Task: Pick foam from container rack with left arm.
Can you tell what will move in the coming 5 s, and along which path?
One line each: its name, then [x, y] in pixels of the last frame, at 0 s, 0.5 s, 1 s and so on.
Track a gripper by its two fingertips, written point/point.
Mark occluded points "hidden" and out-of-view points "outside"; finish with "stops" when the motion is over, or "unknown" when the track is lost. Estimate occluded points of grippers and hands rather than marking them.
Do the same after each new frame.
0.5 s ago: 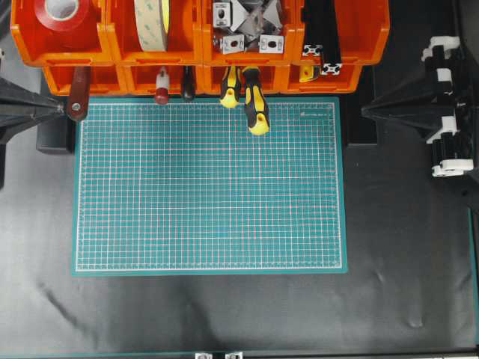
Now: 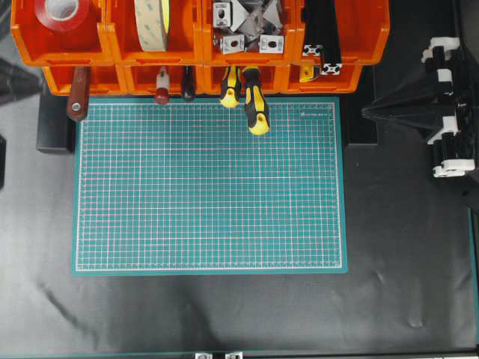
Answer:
foam tape roll with yellow core: [152, 13] [152, 13] [152, 13] [153, 14] [155, 14] [156, 14] [166, 82] [178, 165] [184, 187] [188, 194] [190, 194]
robot's left gripper: [51, 79]/[49, 83] [85, 25]/[85, 26] [100, 5]/outside [131, 5]/outside [158, 6]/outside [168, 7]/[184, 3] [178, 1]/[185, 4] [169, 196]/[162, 224] [179, 233]/[173, 253] [181, 228]/[175, 248] [181, 197]/[168, 248]
robot's right gripper: [372, 100]/[371, 90] [372, 101]/[371, 91] [374, 112]/[372, 102] [374, 116]/[373, 106] [379, 116]/[377, 106] stops

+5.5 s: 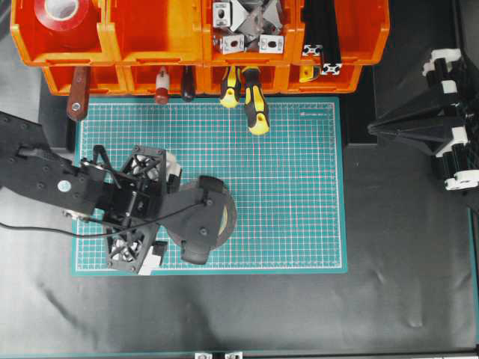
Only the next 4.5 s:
robot's left gripper: [179, 195]/[166, 250] [160, 201]/[141, 261] [93, 172]/[68, 237] [30, 135]/[5, 199] [13, 120]/outside [21, 125]/outside [24, 126]/[1, 189] [25, 126]/[1, 189] [23, 123]/outside [28, 127]/[5, 190]
robot's right gripper: [380, 117]/[378, 106] [386, 114]/[384, 103] [389, 113]/[387, 102] [397, 110]/[395, 99] [400, 109]/[397, 98] [399, 109]/[397, 98] [400, 108]/[398, 97] [401, 114]/[398, 103] [401, 118]/[399, 107] [397, 120]/[395, 109]

